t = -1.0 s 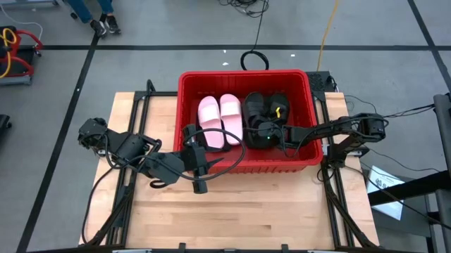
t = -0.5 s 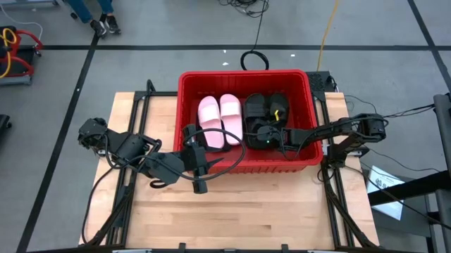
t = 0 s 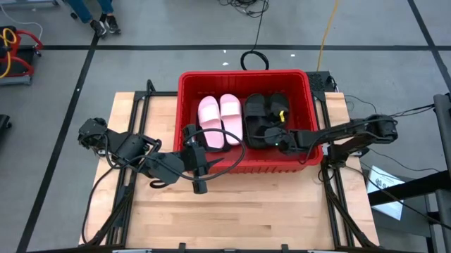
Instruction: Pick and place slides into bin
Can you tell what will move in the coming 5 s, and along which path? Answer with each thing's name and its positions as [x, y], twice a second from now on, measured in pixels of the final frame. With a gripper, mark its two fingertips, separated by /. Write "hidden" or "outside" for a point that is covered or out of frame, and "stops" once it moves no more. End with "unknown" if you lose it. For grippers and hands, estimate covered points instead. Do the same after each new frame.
robot's left gripper: [222, 149]/[224, 157] [222, 149]/[223, 157] [201, 137]/[201, 138] [183, 134]/[183, 134] [159, 147]/[159, 147] [141, 163]/[141, 164] [138, 163]/[137, 163] [146, 174]/[146, 175] [148, 183]/[148, 183] [153, 192]/[152, 192] [152, 194]/[152, 194]
robot's right gripper: [258, 115]/[264, 107] [267, 116]/[272, 110] [285, 127]/[285, 127] [297, 169]/[297, 169] [339, 198]/[339, 198] [360, 207]/[360, 207] [358, 205]/[358, 205] [352, 208]/[352, 208] [358, 210]/[358, 210] stops

